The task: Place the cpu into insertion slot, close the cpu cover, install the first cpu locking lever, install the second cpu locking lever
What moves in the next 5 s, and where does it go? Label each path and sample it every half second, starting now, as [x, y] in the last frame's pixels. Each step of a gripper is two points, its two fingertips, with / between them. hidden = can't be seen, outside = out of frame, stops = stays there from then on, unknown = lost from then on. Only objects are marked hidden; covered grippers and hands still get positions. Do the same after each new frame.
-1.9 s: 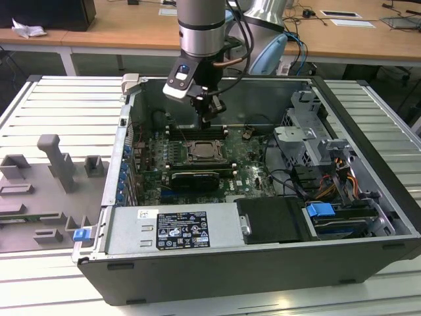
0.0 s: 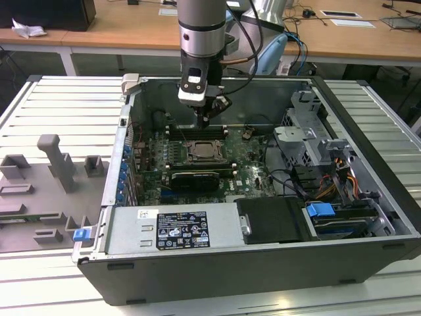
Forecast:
gripper: [203, 130]/[203, 130] [203, 130]/[203, 130] [203, 130]/[202, 130] [202, 130]/[202, 129] [202, 129]/[202, 129] [202, 129]/[201, 129] [201, 129]/[200, 129] [200, 129]/[200, 129] [199, 129]/[198, 129] [198, 129]/[198, 129] [194, 130]/[194, 130]

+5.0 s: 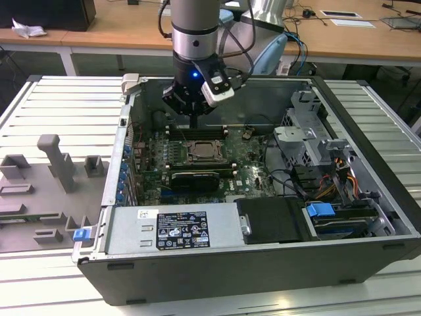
metal cpu locking lever: [179, 129] [179, 129] [180, 129] [180, 130] [180, 130] [180, 130] [193, 133] [201, 135] stops
gripper: [194, 130]/[194, 130] [183, 131]/[182, 131] [173, 131]/[173, 131] [170, 131]/[169, 131] [169, 130]/[169, 130] [169, 130]/[169, 130] [172, 130]/[172, 130] [181, 130]/[181, 130] [187, 130]/[187, 130] stops

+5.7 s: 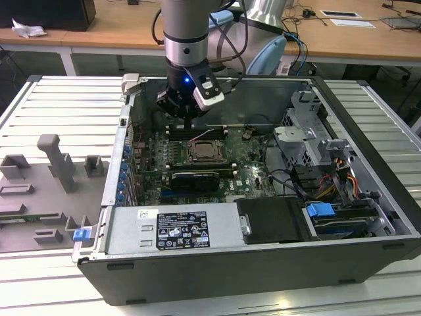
gripper: [188, 132]/[187, 132] [188, 131]/[188, 131] [189, 132]/[188, 132] [189, 133]/[188, 133] [193, 135]/[193, 135] [193, 135]/[193, 135] [194, 136]/[193, 136] [194, 136]/[194, 136] [195, 135]/[195, 135] [198, 134]/[198, 134] [200, 134]/[200, 135]

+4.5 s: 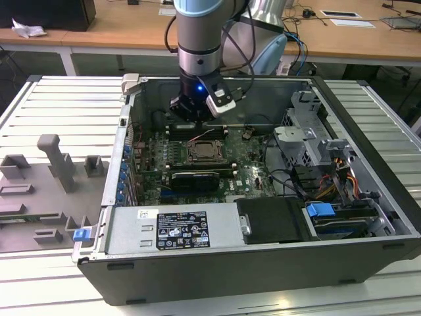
gripper: [198, 134]/[198, 134] [200, 134]/[200, 135] [202, 135]/[202, 135] [204, 135]/[203, 135] [205, 135]/[205, 135] [208, 136]/[207, 136] [208, 137]/[208, 137] [209, 139]/[208, 139] stops

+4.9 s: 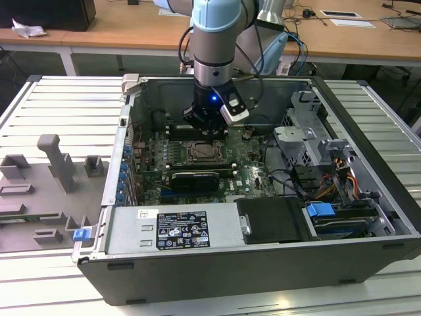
gripper: [209, 143]/[209, 143] [210, 138]/[210, 138] [210, 138]/[210, 138] [210, 138]/[210, 138] [210, 139]/[210, 139] [210, 140]/[210, 140] [210, 140]/[210, 140] [210, 138]/[210, 138] [211, 138]/[210, 138] [211, 139]/[210, 139] [211, 134]/[211, 134]

